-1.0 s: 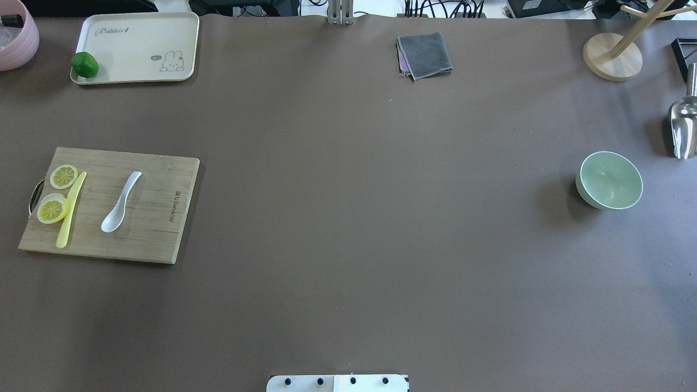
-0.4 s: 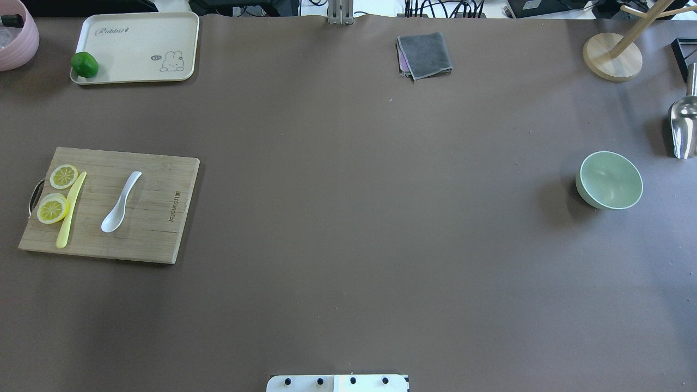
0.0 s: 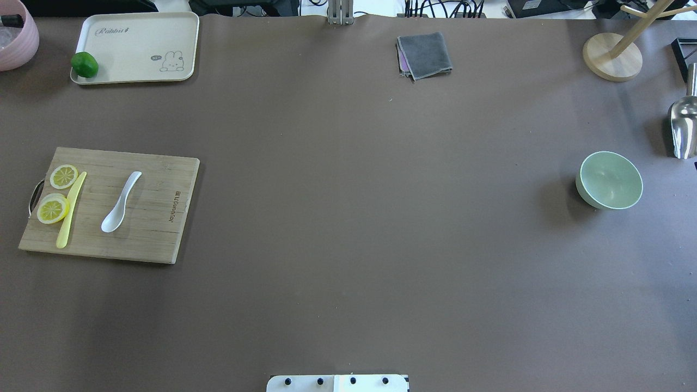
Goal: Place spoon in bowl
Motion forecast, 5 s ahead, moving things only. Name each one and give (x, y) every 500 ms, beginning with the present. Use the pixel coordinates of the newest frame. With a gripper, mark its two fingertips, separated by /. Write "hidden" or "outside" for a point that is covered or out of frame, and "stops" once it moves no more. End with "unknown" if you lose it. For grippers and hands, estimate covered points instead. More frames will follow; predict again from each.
light green bowl: (610, 181) (610, 181) (610, 181) (610, 181) (610, 181) (610, 181) (610, 181) (600, 178) (533, 179) (430, 202) (374, 219)
robot's left gripper: outside outside outside outside outside outside outside outside outside/(16, 159) (68, 164)/(104, 171) (102, 175)/(134, 183)
robot's right gripper: outside (692, 173)/outside (689, 175)/outside (672, 170)/outside (641, 160)/(677, 160) (628, 172)/(663, 171) (621, 180)/(648, 179) (620, 182)/(621, 182) (566, 179)/(568, 179) (446, 210)/(447, 211) (379, 242)/(381, 243)

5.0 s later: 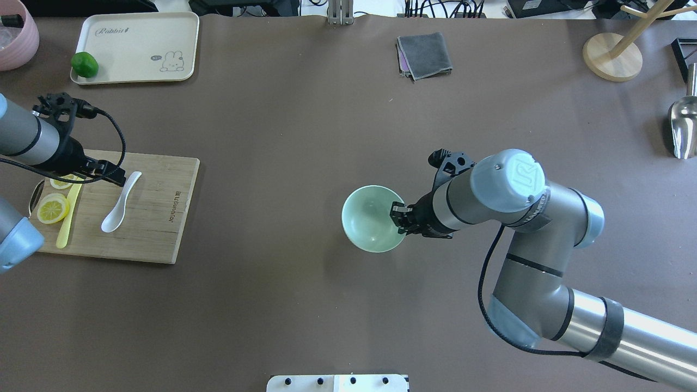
light green bowl: (374, 219) (339, 237) stops
white soup spoon: (120, 205) (120, 205) (120, 205) (131, 202) (213, 210) (312, 227) (335, 231) stops
robot's left gripper: (102, 175)/(134, 183) (114, 182)/(140, 189) (122, 186)/(138, 191) (141, 186)/(147, 187) (233, 183)/(240, 182) (312, 213)/(320, 212) (312, 215)/(339, 213) (225, 177)/(266, 180) (82, 149)/(121, 160) outside/(4, 177) outside
robot's right gripper: (378, 243)/(380, 243) (368, 247)/(370, 248) (359, 241)/(379, 248) (368, 211)/(408, 228) (433, 182)/(474, 198) (482, 173)/(523, 186) (497, 177)/(538, 189) (530, 176)/(572, 183) (588, 167)/(630, 169) (652, 168)/(695, 166) outside

